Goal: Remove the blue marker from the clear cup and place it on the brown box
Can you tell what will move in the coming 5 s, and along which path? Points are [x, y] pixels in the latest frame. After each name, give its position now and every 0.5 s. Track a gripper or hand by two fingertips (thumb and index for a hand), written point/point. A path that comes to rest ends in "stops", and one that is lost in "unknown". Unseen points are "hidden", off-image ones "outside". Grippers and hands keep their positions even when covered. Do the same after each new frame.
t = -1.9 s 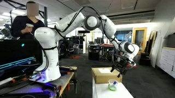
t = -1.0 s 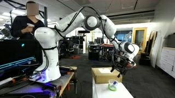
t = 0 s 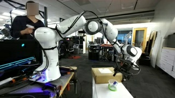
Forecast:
human hand: [30, 27]/[33, 30] [30, 28]/[32, 31] [30, 29]/[32, 32] [30, 30]/[32, 33] [30, 31]/[32, 34] [30, 31]/[33, 34] [31, 31]/[34, 33] [31, 30]/[34, 33] [31, 30]/[34, 33] [31, 30]/[34, 33] [31, 29]/[34, 32]
gripper: [122, 82]/[114, 77] [122, 83]/[114, 77] [121, 83]/[113, 77] [120, 85]/[111, 78] [118, 86]/[110, 79] [117, 87]/[110, 80] [116, 87]/[109, 80] [119, 87]/[111, 80] [118, 86]/[112, 80] [116, 85]/[113, 83] [116, 84]/[114, 83]

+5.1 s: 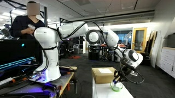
blue marker: [115, 84] [116, 82] [117, 79] [119, 77] [121, 75] [122, 71] [120, 68] [119, 67] [117, 67] [115, 68] [113, 71]
human hand: [31, 28]/[34, 31] [29, 25]/[32, 28] [29, 23]/[32, 25] [30, 21]/[33, 23] [31, 19]/[35, 21] [31, 18]/[34, 20] [31, 21]/[35, 23] [31, 23]/[34, 25] [29, 22]/[32, 25] [28, 24]/[31, 26] [27, 24]/[30, 27]
gripper: [115, 84]/[113, 82] [116, 81]/[114, 79] [119, 78]/[117, 77] [121, 78]/[119, 76] [122, 75]/[120, 74] [123, 70]/[120, 69] [120, 68]/[118, 67] [119, 68]/[117, 67] [119, 70]/[117, 69] [117, 70]/[115, 69] [115, 73]/[113, 72]

